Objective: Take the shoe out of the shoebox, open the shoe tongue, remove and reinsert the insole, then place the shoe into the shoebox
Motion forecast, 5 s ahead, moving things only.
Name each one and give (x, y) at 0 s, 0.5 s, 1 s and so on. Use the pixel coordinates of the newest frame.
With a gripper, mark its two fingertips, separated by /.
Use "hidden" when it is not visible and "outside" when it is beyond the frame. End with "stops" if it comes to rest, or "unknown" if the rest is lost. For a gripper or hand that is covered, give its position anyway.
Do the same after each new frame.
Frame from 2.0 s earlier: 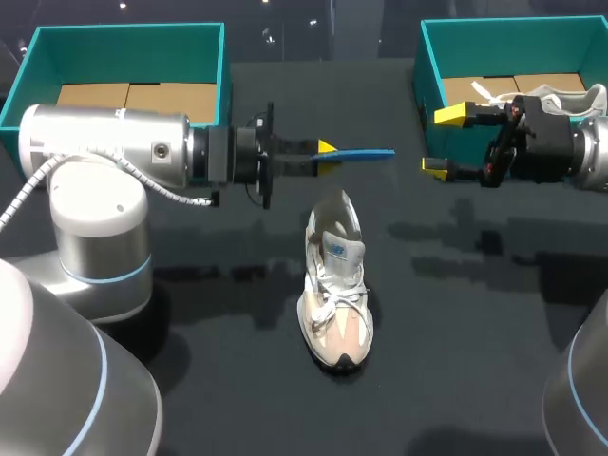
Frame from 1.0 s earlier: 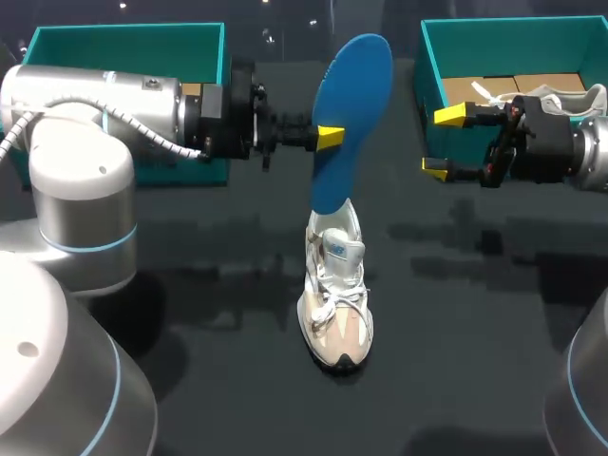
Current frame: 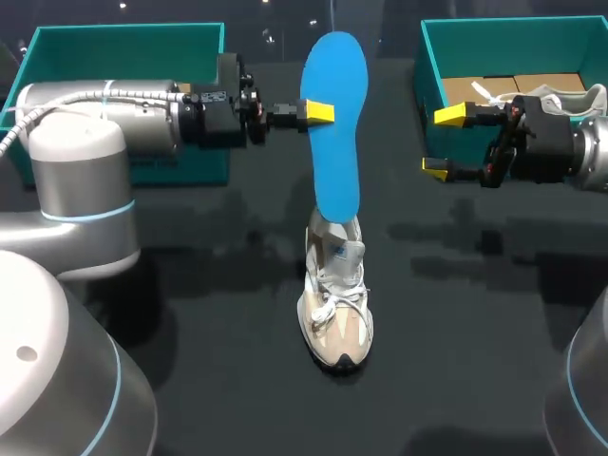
blue and black insole: (335, 122) (339, 142) (343, 147) stops
robot's left gripper: (333, 116)/(333, 115) (336, 131)/(337, 129) (340, 136)/(340, 133) stops
robot's right gripper: (433, 121)/(422, 162) (433, 121)/(422, 162) (433, 121)/(422, 162) (426, 99)/(433, 138) (390, 76)/(421, 110) (355, 77)/(405, 101) (329, 83)/(388, 100) (301, 86)/(365, 95) (287, 93)/(354, 96) (283, 91)/(349, 95) (297, 79)/(362, 90)

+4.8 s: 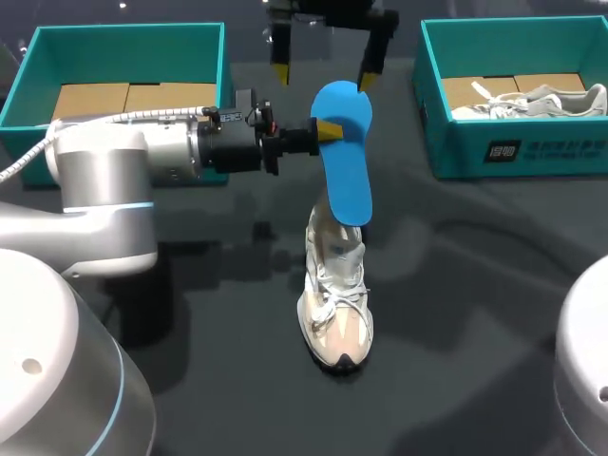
blue and black insole: (345, 150) (345, 150) (345, 150) (345, 150) (345, 150) (343, 146) (325, 114) (314, 90) (301, 80) (297, 85) (299, 96)
robot's left gripper: (342, 136)/(342, 133) (342, 136)/(342, 133) (342, 136)/(342, 133) (341, 136)/(341, 133) (341, 136)/(341, 133) (342, 135)/(342, 133) (323, 107)/(323, 106) (312, 106)/(312, 106) (294, 93)/(294, 95) (296, 101)/(296, 104) (291, 109)/(290, 113)
robot's right gripper: (286, 85)/(352, 91) (321, 78)/(384, 96) (357, 83)/(409, 113) (374, 93)/(411, 132) (381, 102)/(398, 145) (386, 107)/(391, 151) stops

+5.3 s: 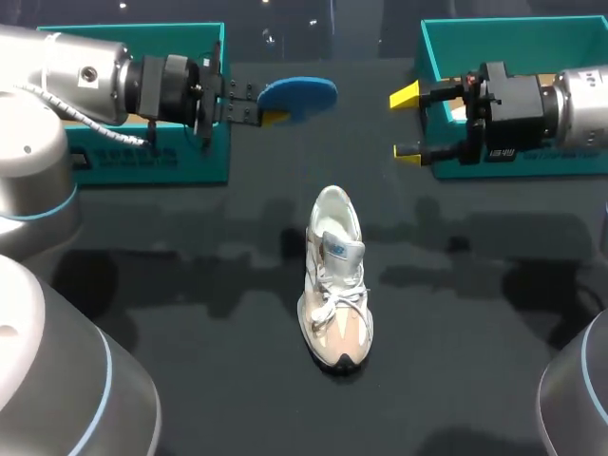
blue and black insole: (296, 99) (311, 115) (325, 125) (338, 125) (341, 126) (344, 127) (349, 128) (357, 128) (363, 127) (366, 123) (368, 126)
robot's left gripper: (291, 110)/(291, 114) (303, 121)/(303, 124) (315, 119)/(315, 122) (334, 123)/(334, 125) (338, 122)/(337, 124) (340, 122)/(340, 124) (343, 121)/(343, 123) (321, 121)/(314, 147) (307, 112)/(280, 157) (277, 130)/(248, 179) (279, 146)/(255, 196)
robot's right gripper: (389, 106)/(392, 150) (389, 106)/(393, 150) (386, 105)/(389, 150) (355, 123)/(361, 160) (345, 129)/(349, 157) (340, 132)/(342, 151) (340, 137)/(342, 146) (351, 140)/(351, 142) (355, 141)/(356, 143) (360, 129)/(360, 130) (360, 132)/(360, 133)

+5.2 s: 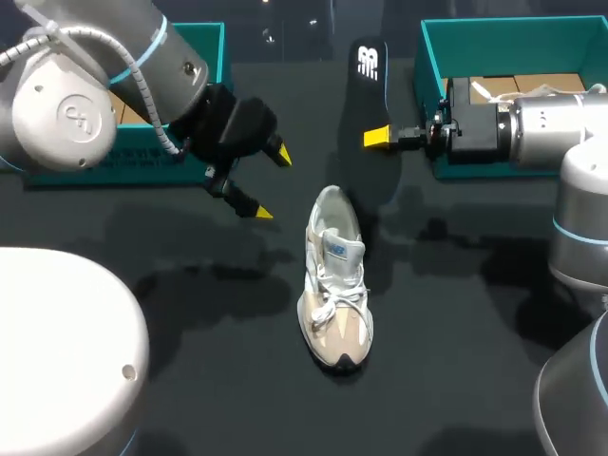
blue and black insole: (369, 127) (363, 131) (353, 134) (342, 134) (334, 135) (330, 136) (327, 138) (328, 139) (329, 146) (329, 156) (329, 167)
robot's left gripper: (284, 169)/(267, 216) (289, 179)/(277, 226) (283, 190)/(272, 232) (286, 197)/(276, 239) (292, 202)/(285, 244) (294, 204)/(289, 245) stops
robot's right gripper: (363, 142)/(364, 143) (362, 148)/(362, 149) (346, 157)/(346, 157) (337, 157)/(337, 157) (328, 161)/(327, 161) (325, 162)/(325, 162) (320, 166)/(319, 165) (322, 165)/(322, 164) (325, 168)/(325, 167) (317, 177)/(317, 175) (325, 193)/(324, 192)

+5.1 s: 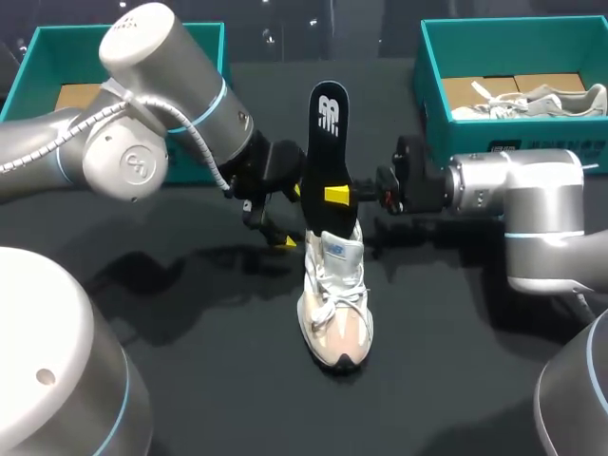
blue and black insole: (329, 169) (330, 183) (332, 197) (333, 202) (335, 202) (336, 205) (337, 219) (338, 233) (339, 241) (339, 254) (338, 256)
robot's right gripper: (324, 196)/(324, 194) (326, 213)/(326, 212) (330, 228)/(330, 227) (327, 227)/(327, 223) (323, 209)/(322, 204) (325, 200)/(325, 199) (327, 227)/(327, 226) (328, 212)/(329, 208) (330, 205)/(330, 204) (331, 229)/(332, 229) (332, 210)/(334, 205)

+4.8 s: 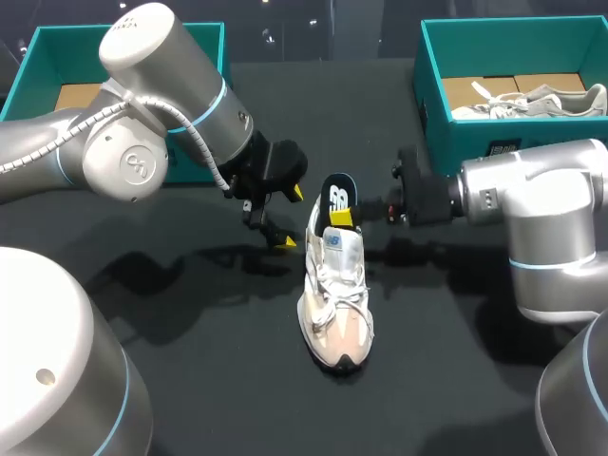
blue and black insole: (338, 256) (338, 262) (338, 271) (337, 272) (337, 274) stops
robot's left gripper: (296, 205)/(291, 246) (296, 205)/(291, 246) (296, 205)/(291, 246) (296, 205)/(291, 246) (296, 205)/(291, 246) (296, 201)/(288, 242) (269, 196)/(255, 237) (233, 182)/(211, 221) (222, 176)/(199, 214) (185, 158)/(154, 194) (161, 144)/(127, 180)
robot's right gripper: (330, 220)/(332, 216) (334, 203)/(334, 202) (334, 225)/(335, 225) (333, 210)/(337, 204) (333, 221)/(333, 220) (340, 215)/(345, 210) (371, 211)/(376, 207) (411, 203)/(416, 201) (426, 187)/(426, 187) (435, 187)/(435, 187) (437, 183)/(437, 183)

